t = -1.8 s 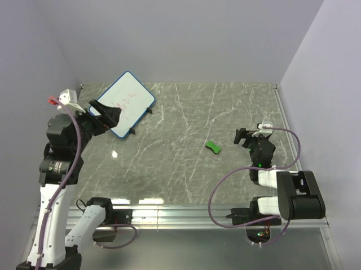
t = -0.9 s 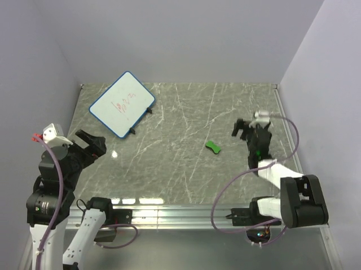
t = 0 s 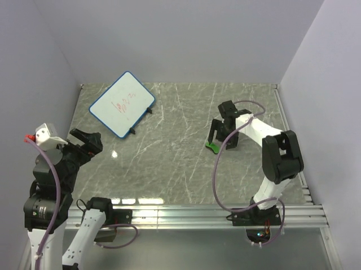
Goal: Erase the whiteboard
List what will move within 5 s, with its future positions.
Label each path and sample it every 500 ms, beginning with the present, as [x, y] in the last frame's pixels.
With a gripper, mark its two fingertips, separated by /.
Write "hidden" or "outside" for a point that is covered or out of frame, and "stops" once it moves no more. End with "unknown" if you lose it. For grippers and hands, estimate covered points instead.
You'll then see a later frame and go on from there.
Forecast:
green bone-shaped eraser: [213, 147] [214, 146] [215, 144] [216, 145] [215, 144] [209, 137] [205, 135] [201, 137] [199, 139] [197, 138] [182, 131]
robot's left gripper: [79, 144]/[98, 132] [81, 144]/[100, 133] [82, 146]/[101, 135] [83, 146]/[102, 134] [81, 144]/[101, 132] [86, 118]/[107, 108] [95, 122]/[109, 111] [88, 119]/[98, 109] [91, 109]/[98, 101] [102, 104]/[105, 101] [104, 103]/[108, 100]
robot's right gripper: [210, 144]/[226, 148] [212, 146]/[228, 145] [213, 142]/[226, 141] [213, 145]/[220, 144] [214, 145]/[219, 144] [204, 131]/[209, 131] [204, 133]/[208, 133] [196, 136]/[200, 137] [198, 139]/[203, 139] [197, 139]/[201, 139] [177, 128]/[182, 129]

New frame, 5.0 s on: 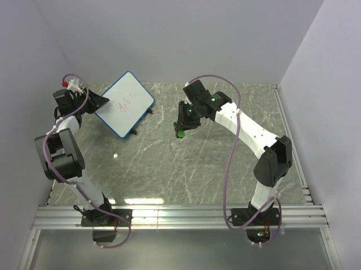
blue-framed whiteboard: [124, 105] [127, 108] [129, 110] [131, 111] [130, 113] [134, 115] [139, 116] [141, 117] [145, 115] [151, 113] [161, 118]
green bone-shaped eraser: [180, 130] [163, 120] [165, 126] [156, 118] [139, 117] [133, 121] [135, 123] [146, 127] [151, 126] [149, 122] [153, 113]
robot's left gripper: [105, 102]/[108, 99] [108, 108]/[112, 104] [110, 117]/[113, 115] [114, 115]/[114, 115] [114, 118]/[114, 118] [122, 123]/[122, 123] [125, 125]/[125, 125] [127, 127]/[127, 127] [130, 124]/[130, 124] [137, 123]/[137, 123] [145, 126]/[145, 126]
robot's right gripper: [177, 129]/[181, 129] [156, 110]/[161, 111] [163, 129]/[168, 129] [162, 125]/[166, 125] [130, 110]/[134, 111] [130, 121]/[133, 122] [132, 123]/[135, 123] [139, 126]/[142, 127] [157, 131]/[161, 132] [147, 122]/[150, 123] [141, 117]/[145, 118]

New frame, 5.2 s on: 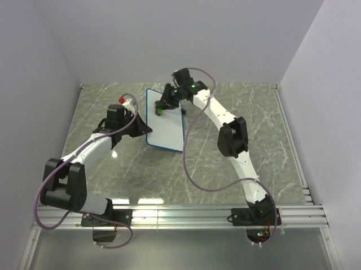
blue-framed whiteboard: [165, 120] [166, 125] [166, 126] [166, 127] [166, 129] [166, 130] [166, 130] [167, 130] [167, 127] [166, 111] [166, 97]
green bone-shaped eraser: [160, 109] [174, 120] [161, 121] [160, 125] [165, 131] [169, 135] [182, 136] [197, 142] [211, 146] stops
robot's left gripper: [151, 131]/[151, 131] [153, 136]/[153, 136] [151, 138]/[151, 138] [152, 138]/[152, 138] [151, 141]/[151, 141] [151, 142]/[151, 142] [152, 141]/[152, 141] [154, 138]/[154, 138] [154, 133]/[154, 133] [155, 112]/[155, 112] [150, 98]/[150, 98]
robot's right gripper: [157, 108]/[160, 109] [170, 120]/[174, 121] [154, 129]/[158, 129] [167, 117]/[171, 118] [162, 132]/[166, 133] [164, 133]/[167, 134] [180, 137]/[184, 137] [192, 141]/[208, 143] [207, 137]/[225, 139] [213, 144]/[232, 147] [218, 148]/[237, 150]

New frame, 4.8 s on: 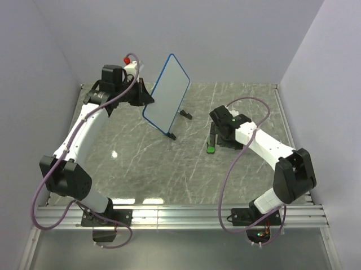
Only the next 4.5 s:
blue-framed whiteboard: [166, 94] [166, 100] [170, 109] [164, 98] [163, 104] [165, 109] [163, 111] stops
robot's left gripper: [153, 100]/[153, 100] [152, 102]/[152, 102] [156, 111]/[156, 111] [150, 97]/[150, 97] [150, 101]/[150, 101] [153, 108]/[153, 108] [144, 105]/[152, 106] [111, 95]/[128, 90] [107, 136]/[124, 128] [103, 135]/[120, 128]
robot's right gripper: [216, 146]/[235, 148] [219, 151]/[238, 153] [218, 151]/[238, 152] [218, 151]/[238, 153] [220, 151]/[239, 153] [222, 151]/[242, 152] [222, 151]/[241, 153] [218, 149]/[237, 151] [210, 110]/[227, 112] [209, 117]/[223, 117]

